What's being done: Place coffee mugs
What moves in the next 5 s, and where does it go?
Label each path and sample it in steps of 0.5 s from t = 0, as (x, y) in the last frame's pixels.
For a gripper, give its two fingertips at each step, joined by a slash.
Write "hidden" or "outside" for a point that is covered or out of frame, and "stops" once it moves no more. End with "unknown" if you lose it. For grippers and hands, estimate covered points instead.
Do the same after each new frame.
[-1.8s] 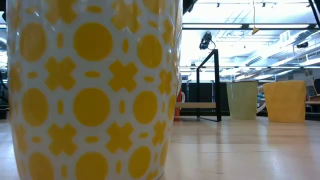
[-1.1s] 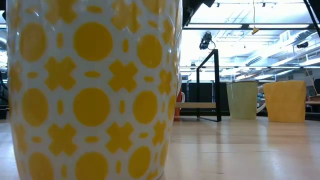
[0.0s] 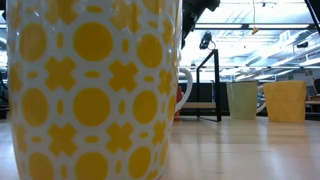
robot's left gripper: (69, 48)/(66, 39) (40, 16)/(31, 2) (29, 11)/outside (30, 11)/outside (30, 10)/outside (30, 10)/outside (30, 10)/outside (30, 10)/outside (30, 10)/outside (30, 9)/outside outside
robot's right gripper: (149, 70)/(149, 71) (132, 57)/(133, 59) (125, 31)/(126, 32) (119, 45)/(120, 46) (115, 61)/(116, 62) (117, 63)/(118, 64) (116, 62)/(118, 63) (116, 60)/(119, 63) (112, 54)/(115, 58) (112, 26)/(114, 31) outside

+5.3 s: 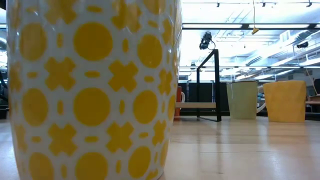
plain yellow mug: (285, 102) (285, 102) (285, 102) (285, 102) (285, 102) (288, 101) (303, 101) (305, 94) (287, 93) (278, 94) (274, 98)
robot's right gripper: outside outside (303, 39)/(299, 42) (303, 68)/(298, 68) (306, 80)/(300, 79) (310, 89)/(303, 88) outside (301, 69)/(302, 70) (280, 77)/(282, 79) (263, 73)/(266, 76) (256, 68)/(263, 76)

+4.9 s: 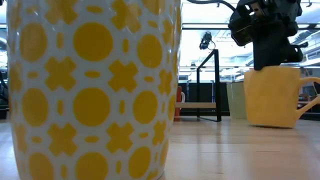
plain yellow mug: (275, 97) (273, 98) (273, 98) (273, 98) (273, 98) (276, 98) (284, 86) (290, 68) hidden hidden hidden
robot's left gripper: outside outside outside outside outside outside outside outside (92, 5)/outside stops
robot's right gripper: (257, 69)/(263, 76) (253, 59)/(258, 70) (251, 25)/(250, 37) (267, 59)/(266, 65) (268, 75)/(266, 79) (272, 89)/(269, 92) (273, 92)/(272, 93) (265, 35)/(265, 38) outside (157, 42)/(159, 43) (153, 76)/(155, 77)

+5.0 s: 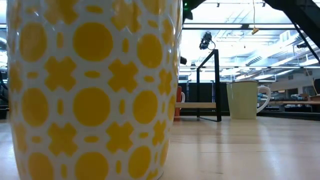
robot's right gripper: (153, 76)/(155, 77) (143, 77)/(145, 78) (143, 77)/(145, 78) (139, 75)/(142, 76) (138, 75)/(144, 78) (141, 66)/(147, 69) (156, 51)/(159, 53) (167, 66)/(169, 67) (170, 81)/(172, 81) (167, 81)/(169, 81) (164, 88)/(166, 89)

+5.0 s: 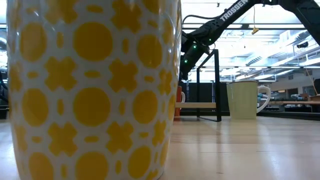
red mug with white handle: (169, 102) (171, 102) (169, 101) (167, 93) (166, 83) (165, 73) (163, 81) hidden hidden hidden hidden
robot's right gripper: (164, 88)/(166, 89) (165, 88)/(166, 89) (164, 88)/(165, 88) (158, 68)/(159, 68) (160, 52)/(160, 52) (159, 51)/(160, 51) (156, 64)/(157, 65) (154, 69)/(155, 70) stops

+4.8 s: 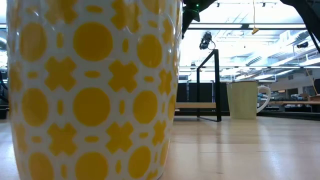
robot's right gripper: (152, 69)/(154, 70) (151, 68)/(153, 69) (150, 68)/(153, 69) (151, 56)/(154, 57) (184, 10)/(185, 14) (221, 9)/(222, 13) (233, 47)/(234, 47) (240, 72)/(241, 71) (233, 78)/(234, 78) (236, 86)/(236, 85) (239, 91)/(239, 90)

